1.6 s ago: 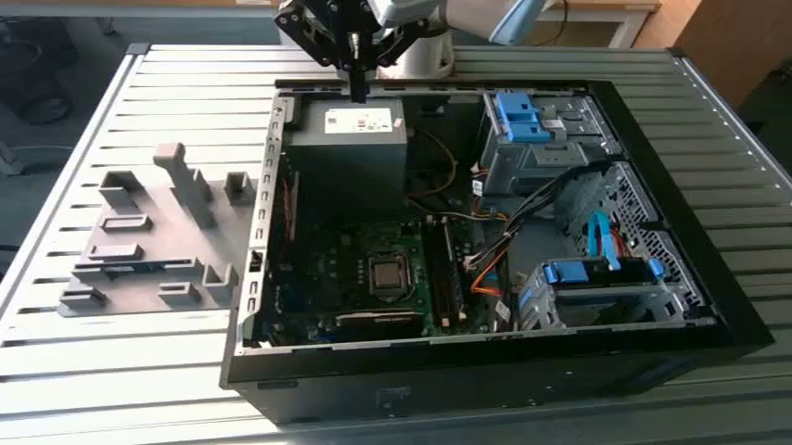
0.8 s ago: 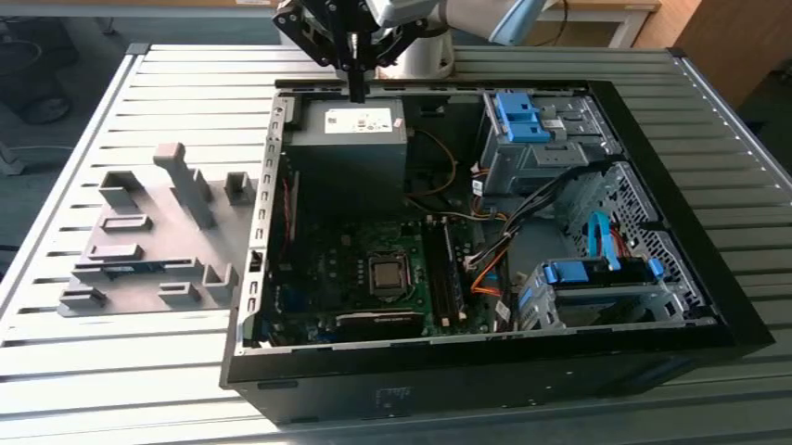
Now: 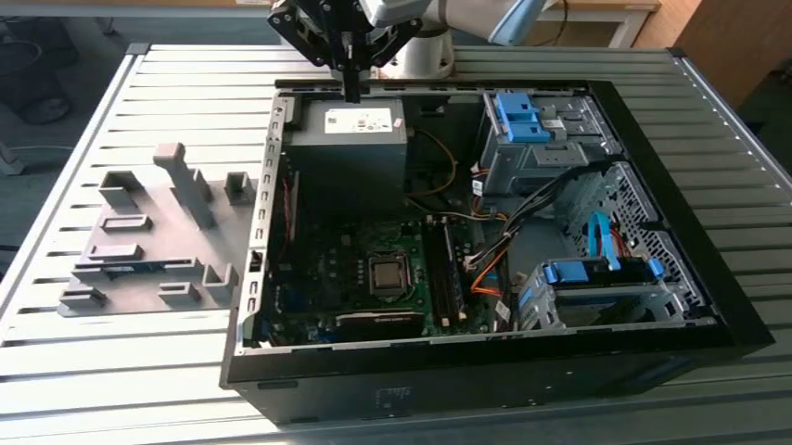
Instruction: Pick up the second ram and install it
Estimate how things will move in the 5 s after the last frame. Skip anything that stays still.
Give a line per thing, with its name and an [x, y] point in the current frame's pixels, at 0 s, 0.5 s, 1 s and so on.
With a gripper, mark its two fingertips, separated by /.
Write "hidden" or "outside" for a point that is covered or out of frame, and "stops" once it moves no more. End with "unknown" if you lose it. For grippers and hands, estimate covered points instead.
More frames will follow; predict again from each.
gripper: [356, 102]/[355, 102] [352, 102]/[351, 102] [347, 102]/[347, 102] [343, 102]/[343, 102] [340, 102]/[340, 102] [336, 102]/[335, 102] [331, 102]/[331, 102] [331, 102]/[330, 102] [329, 102]/[328, 102] stops

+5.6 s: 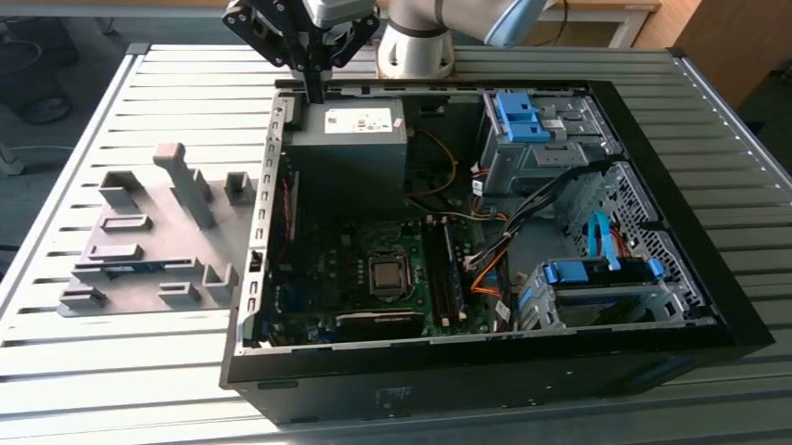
gripper: [320, 102]/[320, 102] [318, 102]/[318, 102] [317, 102]/[316, 102] [313, 102]/[312, 102] [310, 102]/[309, 102] [307, 102]/[307, 102] [304, 102]/[303, 102] [301, 102]/[300, 102] [298, 102]/[297, 102] [295, 102]/[294, 102] [291, 102]/[291, 102]

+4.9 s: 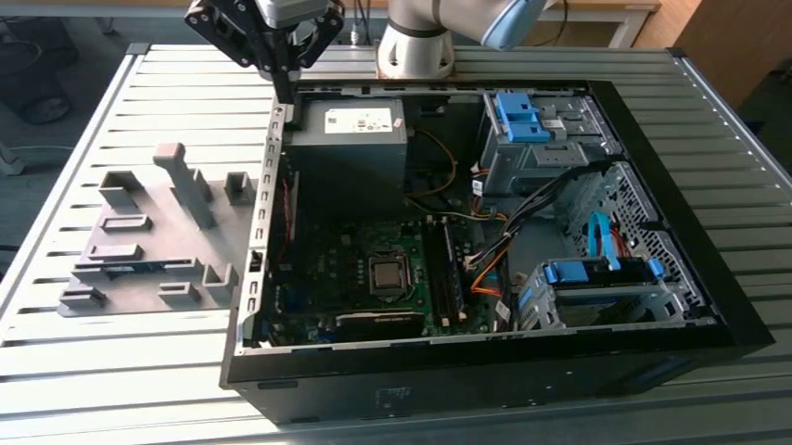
gripper: [292, 102]/[291, 102] [289, 103]/[288, 103] [286, 103]/[285, 103] [283, 103]/[282, 103] [279, 103]/[278, 103] [272, 103]/[272, 103] [267, 103]/[266, 103] [263, 104]/[262, 104] [259, 107]/[258, 107] stops

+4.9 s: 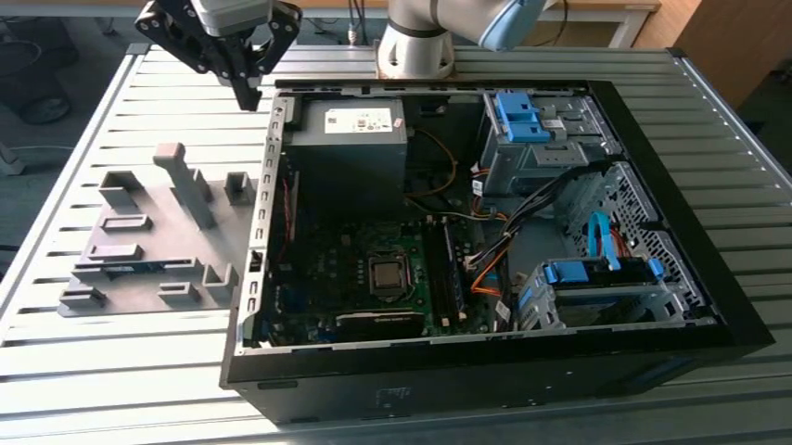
gripper: [255, 109]/[254, 109] [253, 109]/[252, 109] [248, 109]/[247, 109] [242, 109]/[241, 109] [237, 109]/[236, 109] [233, 109]/[232, 109] [232, 109]/[231, 109] [230, 109]/[229, 109] [227, 109]/[226, 109] [223, 109]/[222, 109] [217, 109]/[217, 109]

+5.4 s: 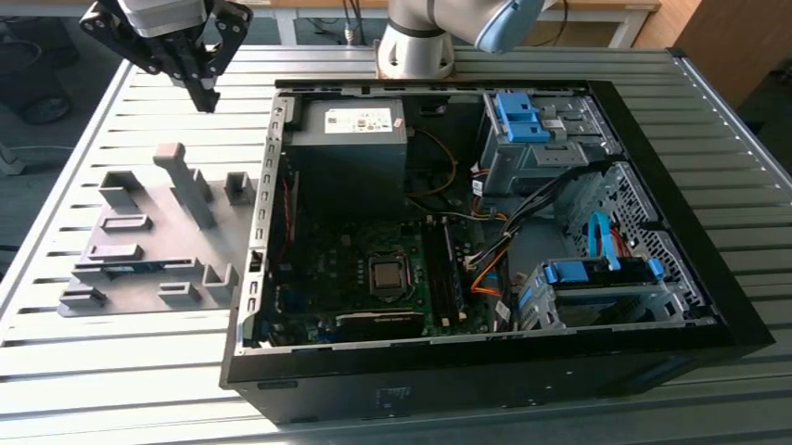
gripper: [213, 110]/[212, 109] [209, 109]/[208, 109] [206, 110]/[205, 110] [203, 110]/[203, 110] [201, 110]/[200, 110] [198, 110]/[197, 110] [195, 110]/[195, 110] [193, 110]/[192, 110] [191, 110]/[190, 110] stops

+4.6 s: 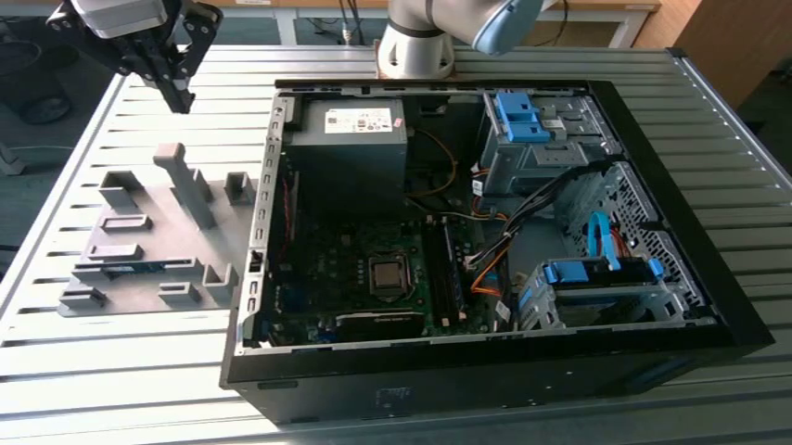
gripper: [188, 110]/[187, 110] [186, 110]/[185, 110] [183, 110]/[183, 110] [181, 110]/[180, 110] [178, 110]/[177, 110] [175, 110]/[174, 110] [172, 110]/[171, 110] [168, 110]/[168, 110] [165, 111]/[165, 110] [162, 111]/[161, 111] [157, 111]/[156, 111]

